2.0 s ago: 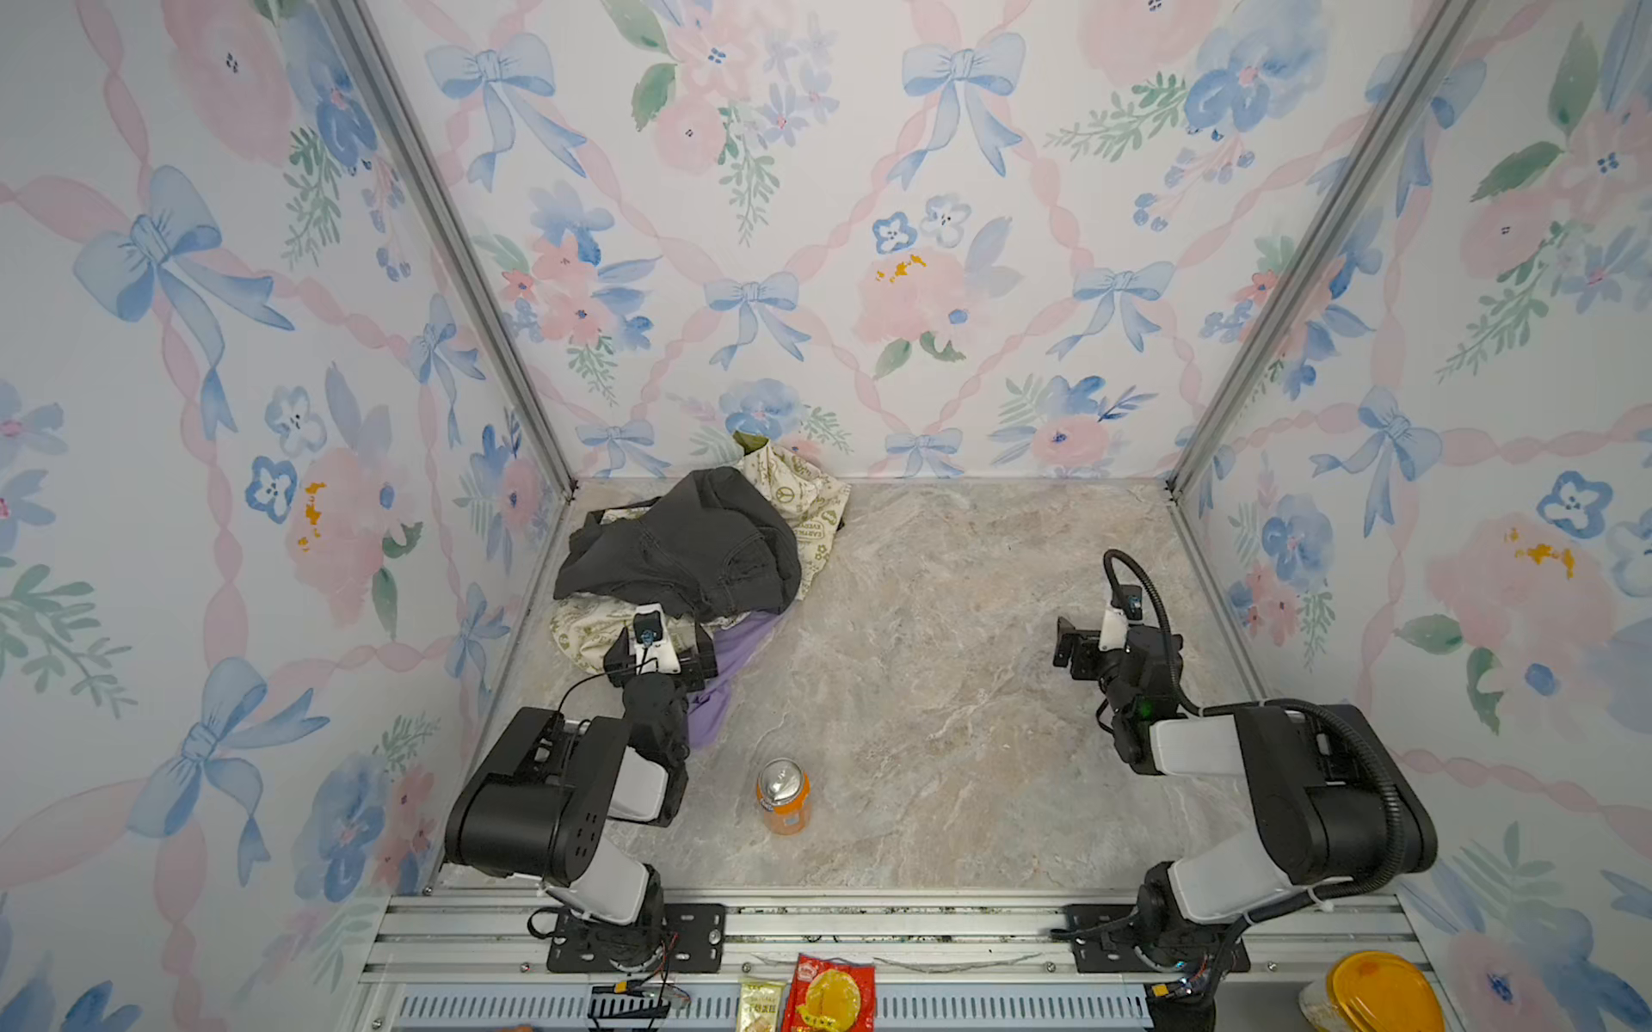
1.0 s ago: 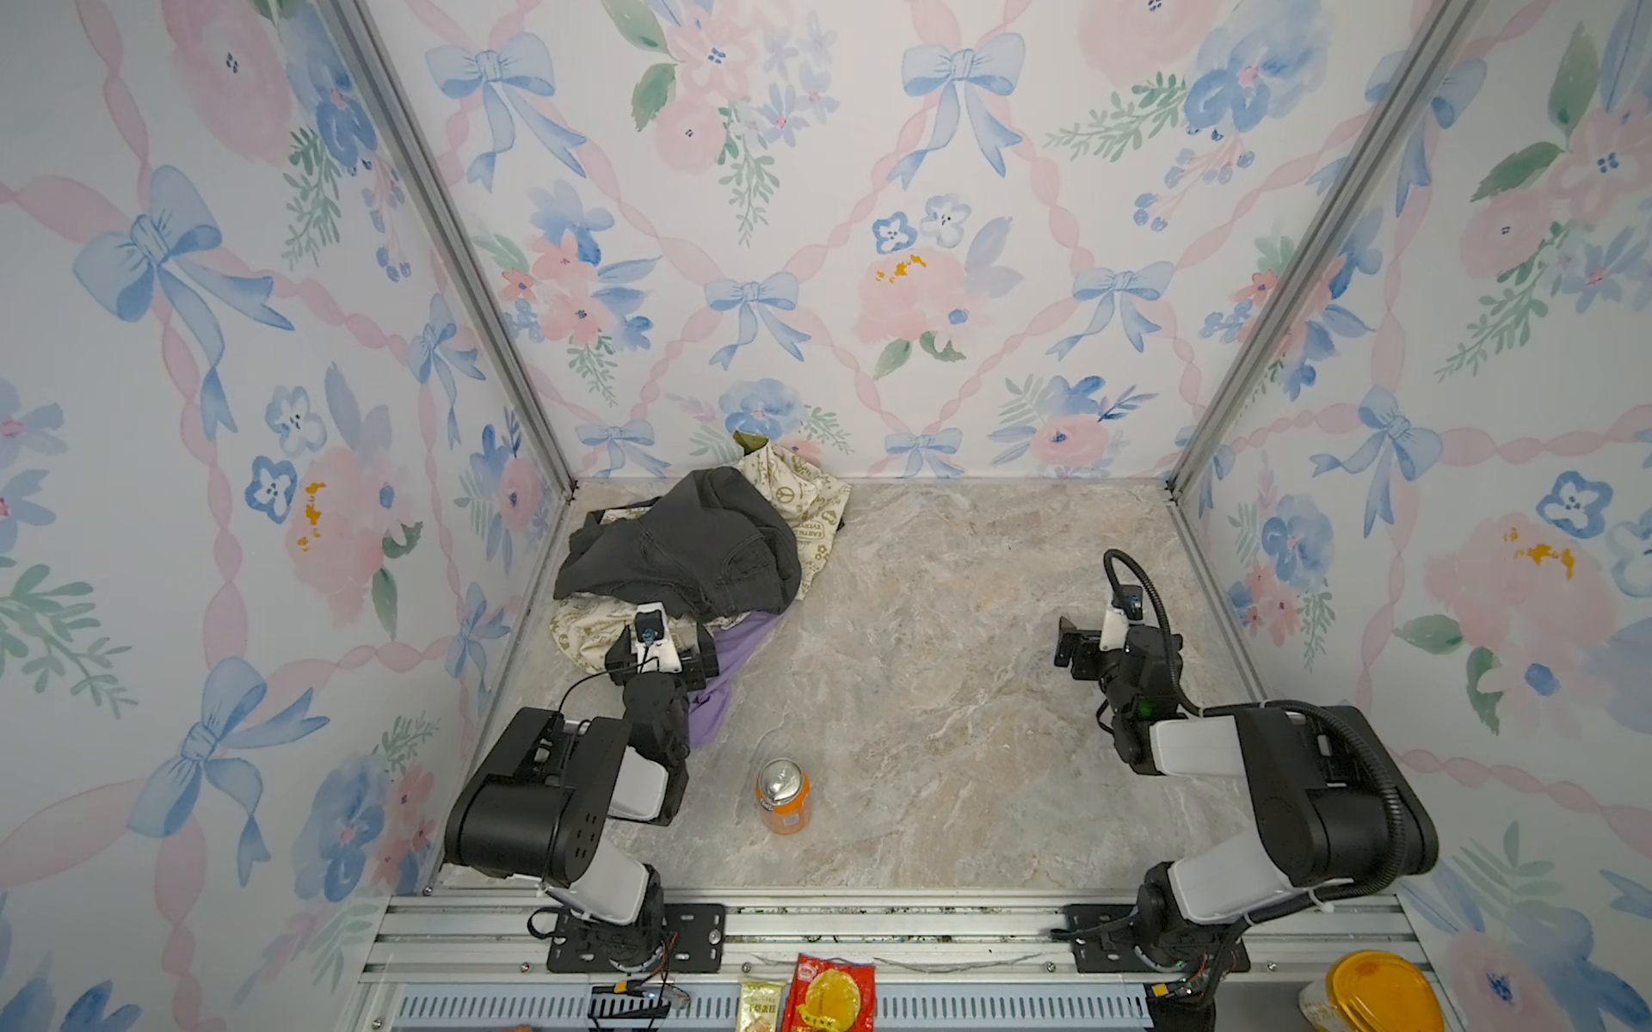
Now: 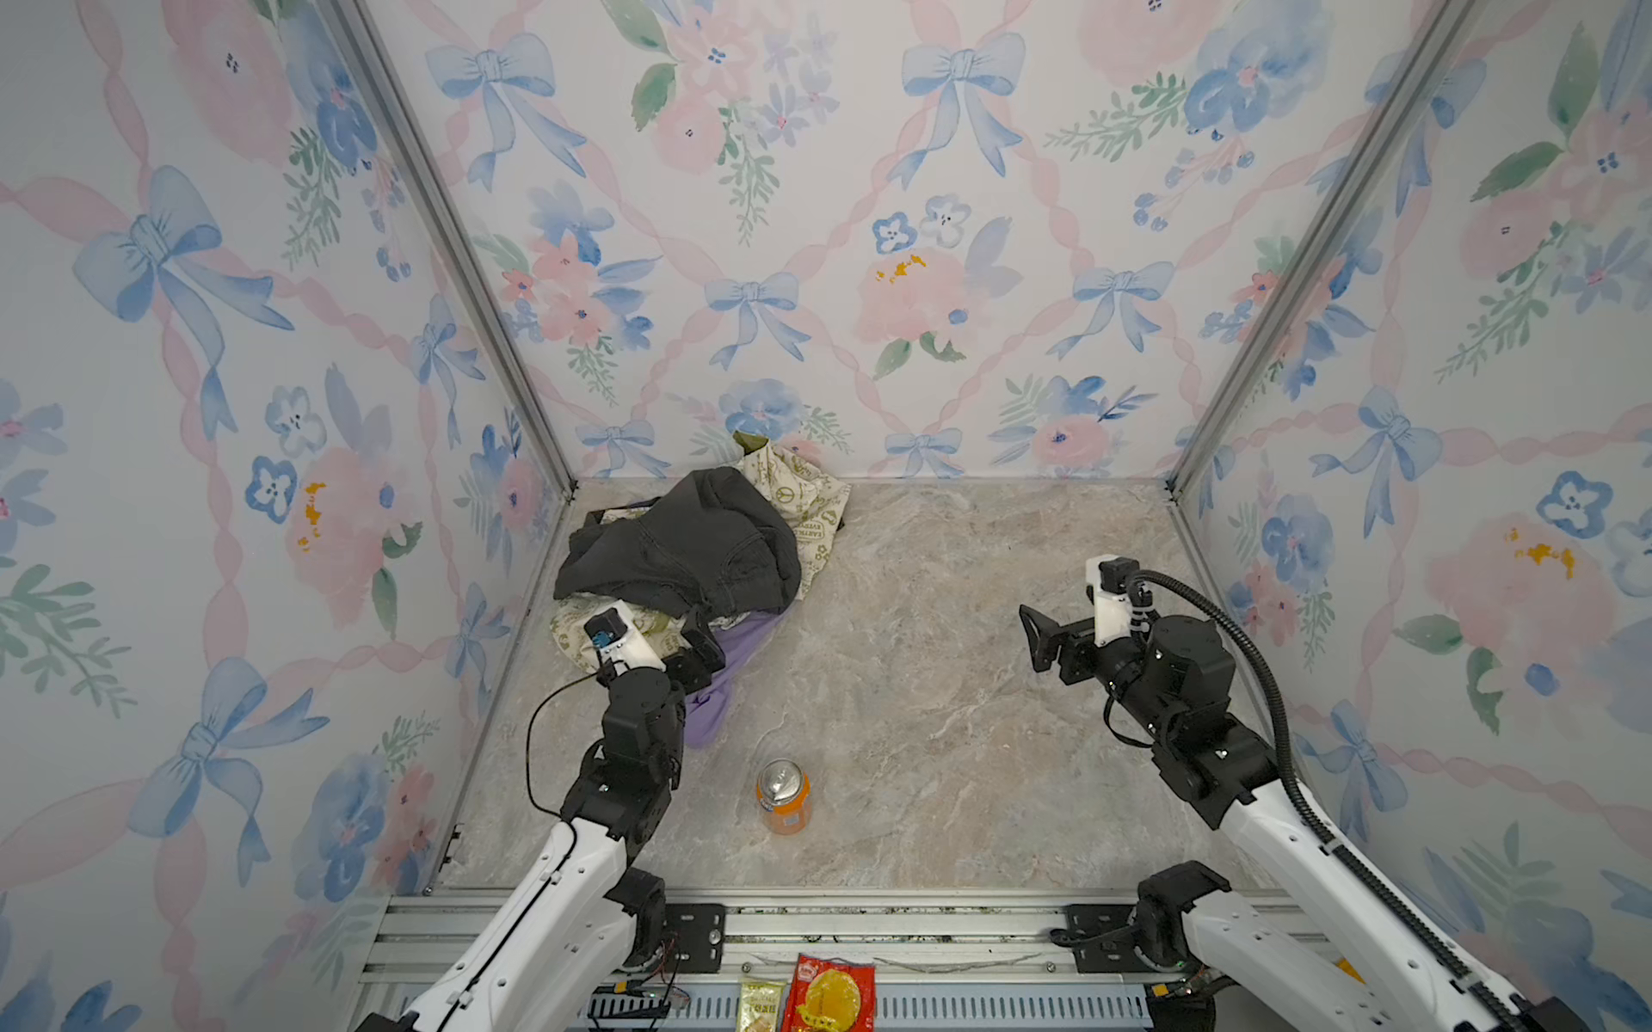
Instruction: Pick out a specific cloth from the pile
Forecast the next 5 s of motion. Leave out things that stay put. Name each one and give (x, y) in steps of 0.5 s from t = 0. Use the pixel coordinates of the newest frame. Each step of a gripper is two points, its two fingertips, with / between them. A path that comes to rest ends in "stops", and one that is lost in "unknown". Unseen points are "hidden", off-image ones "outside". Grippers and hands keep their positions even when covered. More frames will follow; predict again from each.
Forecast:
purple cloth with white lettering: (720, 655) (720, 655) (720, 655) (720, 654) (719, 648) (713, 637) (703, 621) (711, 615) (738, 642) (743, 661) (748, 594)
dark gray cloth: (689, 550) (689, 550) (689, 550) (689, 550) (689, 550) (689, 552) (698, 561) (713, 585) (707, 604) stops
cream patterned cloth: (715, 560) (715, 560) (715, 560) (715, 560) (715, 559) (715, 557) (717, 562) (733, 567) (741, 573) stops
robot's left gripper: (637, 636)/(697, 610) (658, 688)/(698, 655) (665, 723)/(693, 696) (679, 709)/(681, 707) (678, 670)/(679, 668) (669, 613)/(670, 611) (658, 569)/(660, 568) (651, 497)/(653, 496) (709, 530)/(711, 529) (738, 557)/(740, 556) (717, 444)/(719, 443)
robot's right gripper: (1021, 609)/(1086, 591) (984, 649)/(1039, 618) (968, 663)/(1020, 627) (963, 670)/(1014, 632) (959, 675)/(1009, 635) (958, 676)/(1008, 636) (956, 677)/(1006, 636) (954, 674)/(1004, 634) (947, 679)/(996, 639) (852, 683)/(894, 636) (829, 671)/(872, 625)

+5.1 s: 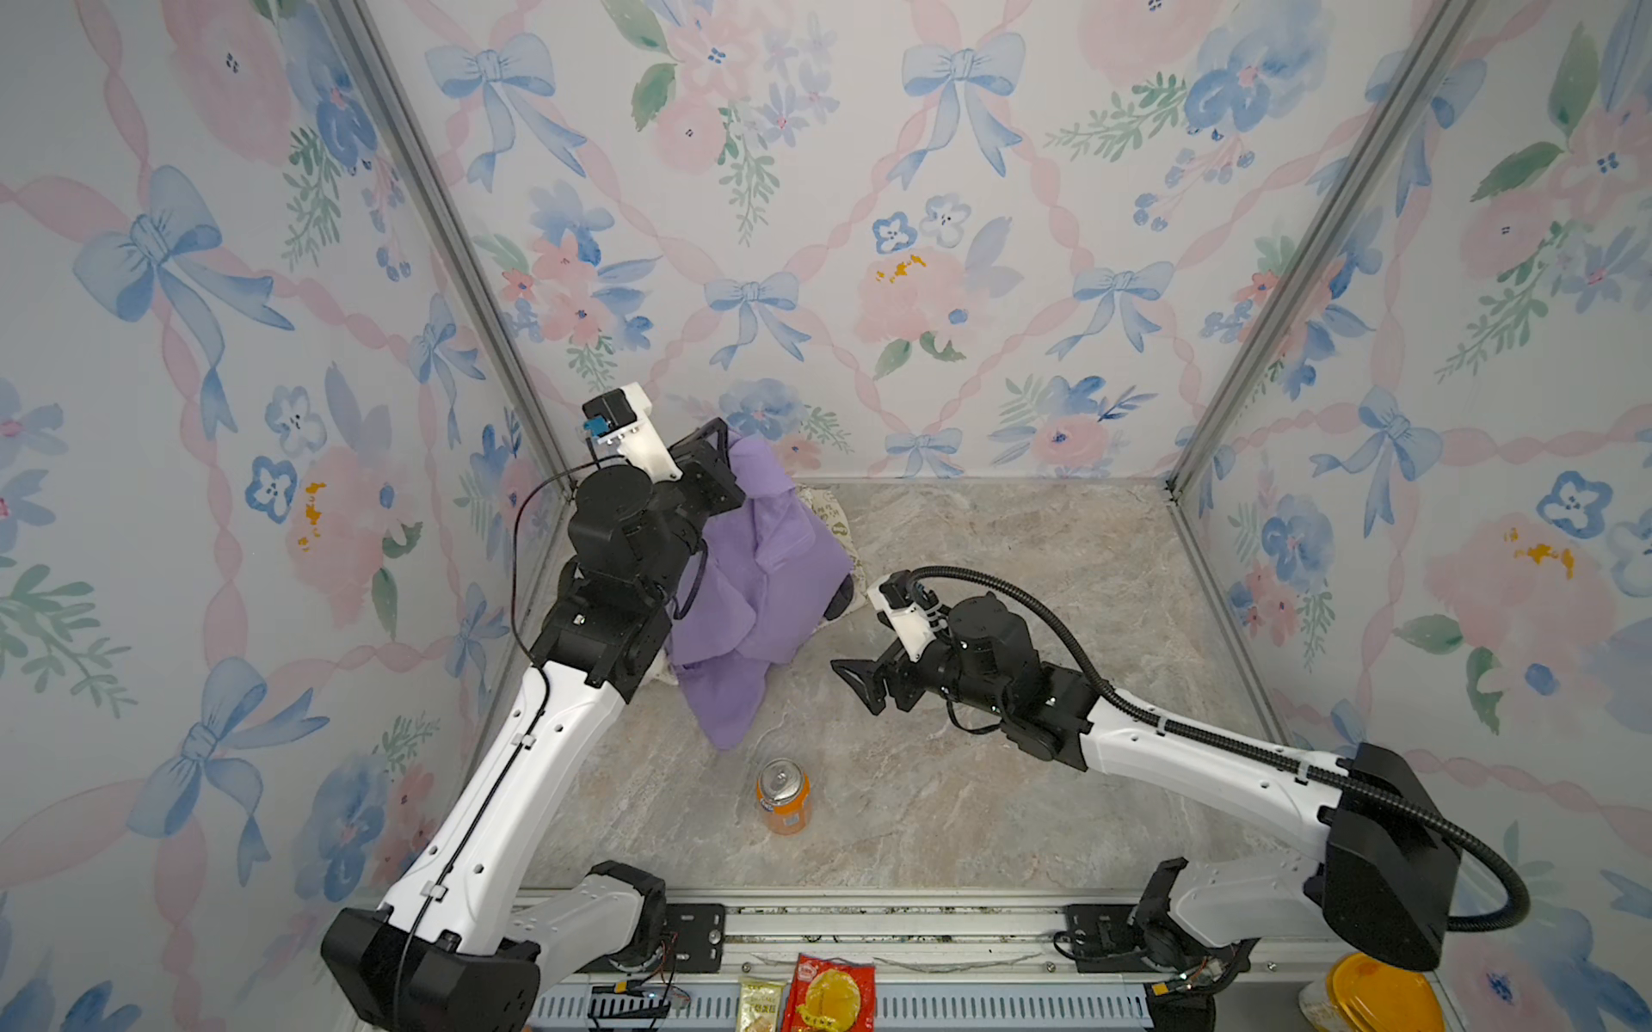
purple cloth with white lettering: (749, 583) (782, 516) (850, 568) (923, 626) (914, 624) (914, 624) (919, 620) (945, 600) (1022, 590) (1055, 576) (1046, 591)
cream patterned cloth: (741, 586) (736, 653) stops
robot's left gripper: (719, 425)/(721, 424) (745, 302)/(747, 302) (939, 422)/(942, 422) (949, 524)/(1014, 544) (838, 563)/(907, 587) (780, 607)/(849, 643) (747, 618)/(819, 653) stops
robot's right gripper: (833, 664)/(878, 618) (879, 632)/(933, 589) (1006, 594)/(1075, 582) (1063, 606)/(1134, 614) (998, 635)/(1059, 636) (956, 634)/(999, 634) (972, 630)/(975, 630) (1034, 555)/(1036, 555) (1128, 444)/(1131, 444) (1129, 405)/(1131, 405) (1125, 451)/(1127, 451)

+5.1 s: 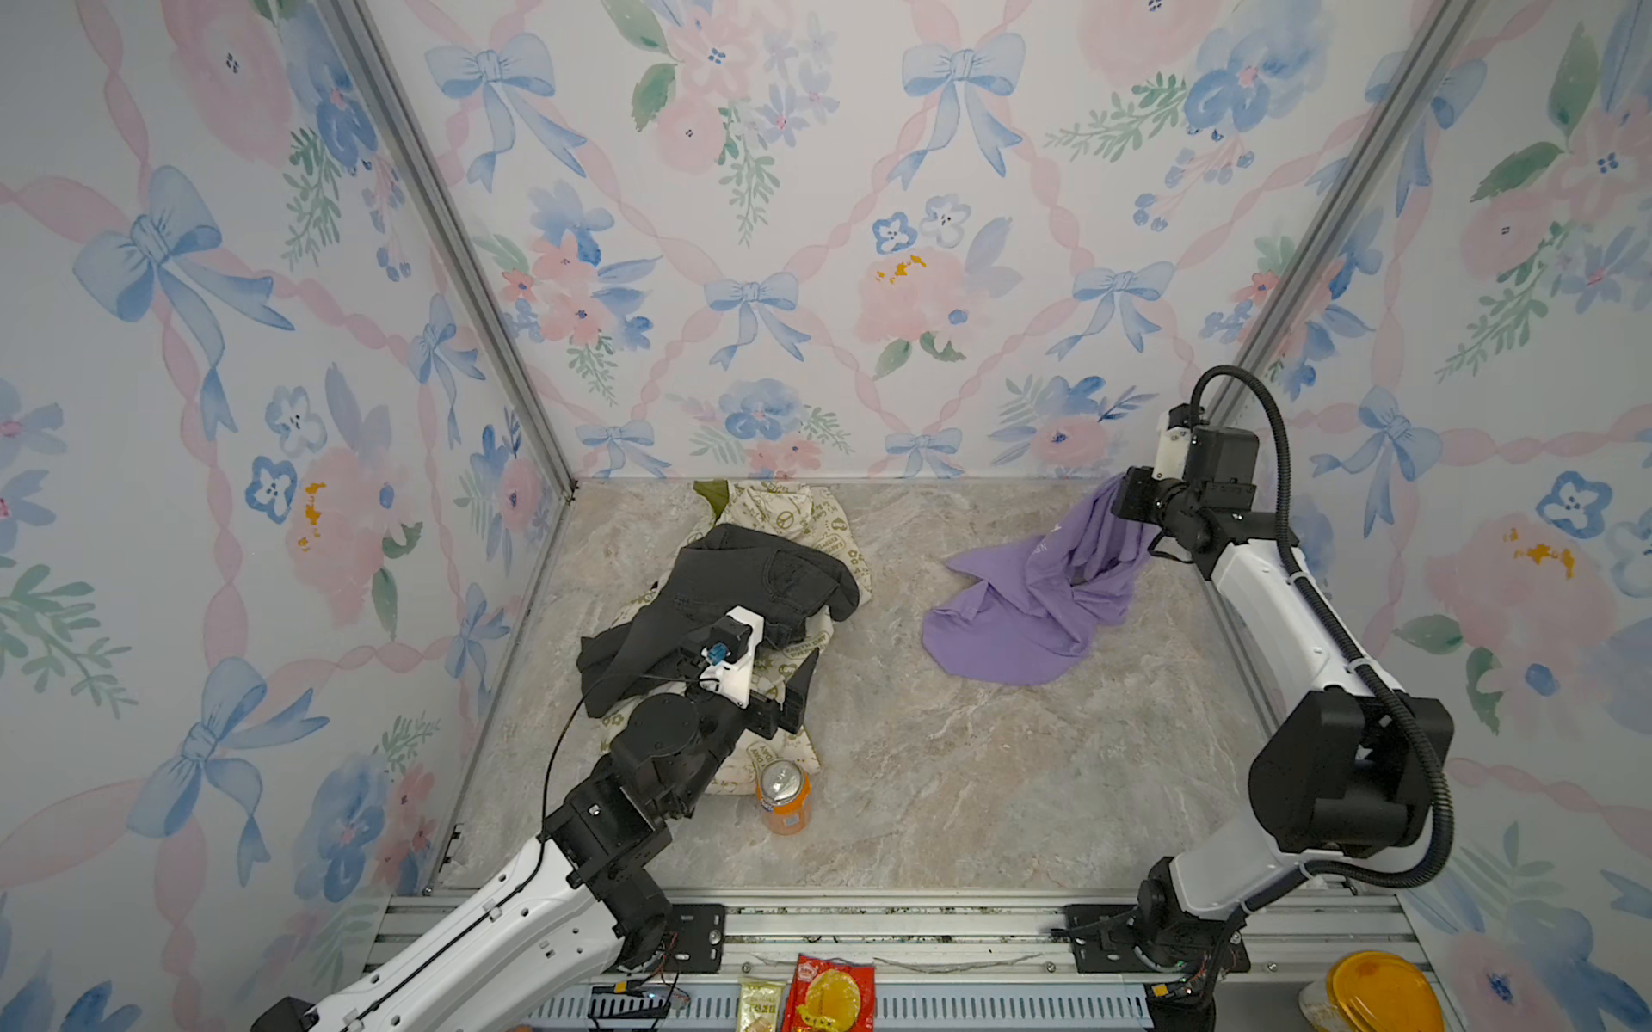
robot's left gripper: (743, 616)/(815, 650) (741, 615)/(813, 648) (738, 614)/(811, 647) (723, 613)/(798, 635) (660, 622)/(736, 610) (596, 650)/(669, 628) (606, 632)/(678, 619) (610, 632)/(683, 622) (633, 638)/(702, 635) (651, 627)/(717, 628) (644, 621)/(711, 619)
robot's right gripper: (1128, 481)/(1130, 481) (1153, 597)/(1159, 599) (1140, 664)/(1189, 685) (1133, 603)/(1204, 629) (1095, 595)/(1165, 605) (1094, 632)/(1163, 642) (1076, 628)/(1141, 632) (1059, 632)/(1119, 632) stops

